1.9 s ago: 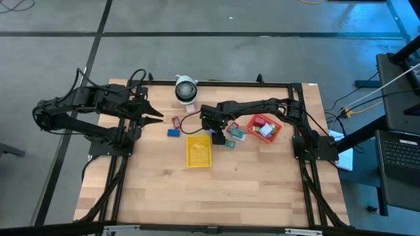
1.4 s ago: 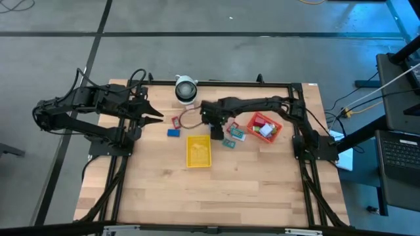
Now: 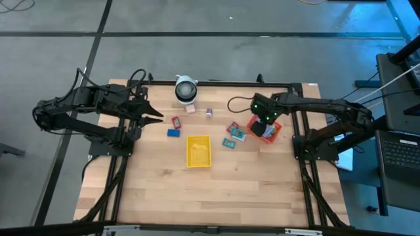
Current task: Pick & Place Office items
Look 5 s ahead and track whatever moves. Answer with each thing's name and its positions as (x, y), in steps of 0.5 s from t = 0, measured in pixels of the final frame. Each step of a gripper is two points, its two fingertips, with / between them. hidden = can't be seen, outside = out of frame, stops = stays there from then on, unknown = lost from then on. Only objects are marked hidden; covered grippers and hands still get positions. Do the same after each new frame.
robot's left gripper: (164, 117)/(163, 120) (164, 117)/(164, 120) (166, 109)/(166, 113) (168, 122)/(167, 125) (171, 122)/(171, 125) (187, 108)/(187, 109) (188, 106)/(188, 106) (188, 108)/(188, 108) (190, 108)/(190, 108) (190, 109)/(190, 109) (195, 119)/(195, 119)
robot's right gripper: (256, 128)/(262, 122) (251, 128)/(258, 120) (232, 133)/(237, 124) (224, 123)/(230, 116) (224, 127)/(230, 120) (225, 128)/(231, 120) (226, 123)/(233, 116) (226, 124)/(232, 116) (226, 125)/(232, 117) (226, 126)/(232, 118) (226, 130)/(232, 122)

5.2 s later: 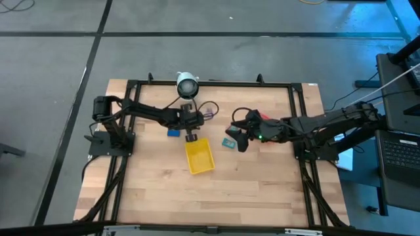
pink sharpener: hidden hidden hidden hidden hidden (205, 113) (206, 122) (216, 122) (220, 124) (222, 124) (224, 127)
robot's left gripper: (195, 123)/(195, 123) (189, 125)/(189, 129) (193, 120)/(191, 132) (196, 120)/(194, 132) (197, 118)/(197, 126) (202, 114)/(202, 118) (206, 123)/(205, 127) (217, 121)/(216, 126) (221, 122)/(220, 127) (222, 121)/(221, 127) (218, 122)/(217, 132)

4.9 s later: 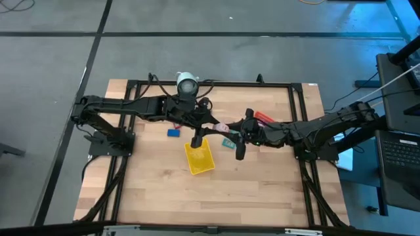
pink sharpener: (221, 128) (236, 124) (251, 120) hidden hidden hidden hidden hidden (266, 127) stops
robot's left gripper: (221, 125)/(220, 131) (191, 119)/(190, 133) (176, 108)/(177, 121) (177, 112)/(178, 125) (178, 112)/(179, 126) (178, 113)/(179, 127) (180, 113)/(180, 126) (178, 107)/(180, 120) (172, 100)/(176, 111) (169, 103)/(172, 115) (170, 103)/(173, 114)
robot's right gripper: (220, 129)/(222, 124) (224, 122)/(226, 117) (254, 122)/(259, 120) (259, 116)/(264, 116) (261, 121)/(266, 120) (260, 126)/(267, 124) (257, 125)/(266, 122) (233, 117)/(242, 115) (218, 111)/(225, 109) (206, 112)/(212, 105) (204, 105)/(212, 103)

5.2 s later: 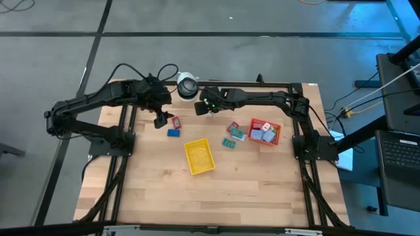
small purple sharpener: (209, 112) (209, 112) (209, 112) (209, 112) hidden hidden hidden hidden hidden hidden (259, 126)
robot's left gripper: (171, 104)/(174, 116) (173, 110)/(174, 122) (175, 106)/(176, 119) (175, 104)/(176, 117) (176, 108)/(176, 121) (176, 113)/(175, 126) (170, 114)/(169, 126) (172, 113)/(171, 125) stops
robot's right gripper: (203, 107)/(212, 106) (204, 109)/(216, 108) (205, 114)/(217, 113) (205, 112)/(216, 113) (208, 112)/(214, 113) (216, 108)/(221, 107) (236, 116)/(241, 113) (249, 122)/(255, 123) (251, 126)/(256, 128) (255, 125)/(260, 127) (251, 122)/(261, 124)

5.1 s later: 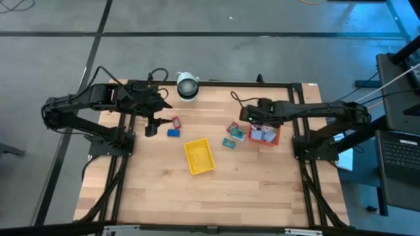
teal eraser: (237, 132) (237, 132) hidden hidden hidden hidden hidden hidden hidden (217, 125) (219, 118)
robot's left gripper: (172, 108)/(172, 120) (165, 122)/(164, 133) (175, 119)/(173, 132) (183, 112)/(182, 125) (188, 119)/(186, 132) (189, 121)/(187, 134) (189, 121)/(187, 134) (189, 121)/(186, 135) (188, 120)/(186, 134) (183, 105)/(184, 118) (202, 111)/(202, 123)
robot's right gripper: (249, 117)/(259, 120) (236, 128)/(244, 122) (238, 133)/(243, 123) (235, 138)/(241, 127) (230, 137)/(239, 127) (227, 139)/(236, 129) (229, 141)/(237, 132) (230, 142)/(236, 136) (224, 137)/(228, 132) (215, 133)/(219, 127) (218, 121)/(223, 114)

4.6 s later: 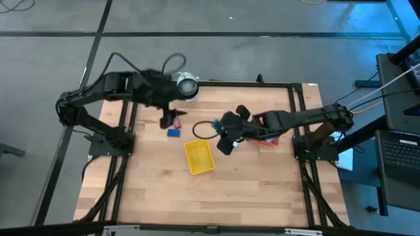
teal eraser: (217, 125) (219, 116) (218, 111) (217, 106) (216, 106) (216, 105) (209, 102) (182, 111) (188, 139) (196, 146) (203, 152)
robot's left gripper: (185, 100)/(186, 113) (205, 113)/(205, 125) (209, 99)/(211, 110) (213, 99)/(215, 109) (217, 103)/(218, 111) (216, 106)/(216, 110) (209, 100)/(209, 103) (182, 109)/(182, 111) (188, 137)/(188, 139) (198, 151)/(197, 153) (199, 140)/(199, 147)
robot's right gripper: (217, 132)/(221, 125) (219, 121)/(223, 114) (218, 116)/(222, 109) (216, 112)/(221, 104) (216, 112)/(220, 104) (216, 112)/(220, 104) (213, 121)/(218, 112) (228, 120)/(234, 111) (235, 119)/(242, 112) (235, 122)/(243, 116) (234, 122)/(243, 117)

